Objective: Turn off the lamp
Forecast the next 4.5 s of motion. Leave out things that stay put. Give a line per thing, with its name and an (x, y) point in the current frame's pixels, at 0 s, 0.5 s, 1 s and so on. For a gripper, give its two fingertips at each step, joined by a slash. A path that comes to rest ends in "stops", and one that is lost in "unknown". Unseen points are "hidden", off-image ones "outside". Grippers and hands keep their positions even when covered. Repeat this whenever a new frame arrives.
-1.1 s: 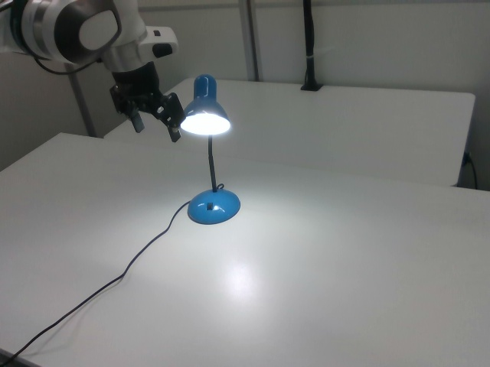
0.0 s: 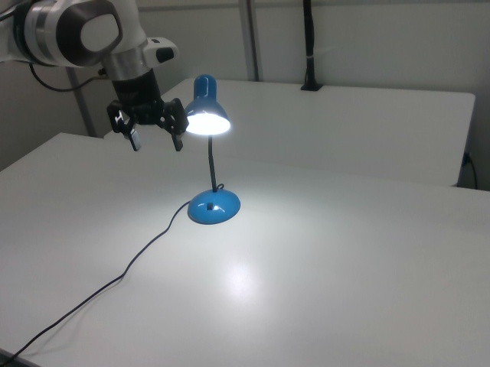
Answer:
gripper: (179, 148)/(141, 148) (182, 192)/(175, 192) (200, 211)/(200, 211) (208, 206)/(208, 206) (209, 209)/(208, 209) (209, 208)/(208, 208) (209, 208)/(209, 208) (209, 209)/(209, 209) (195, 225)/(194, 225) (183, 201)/(159, 197)

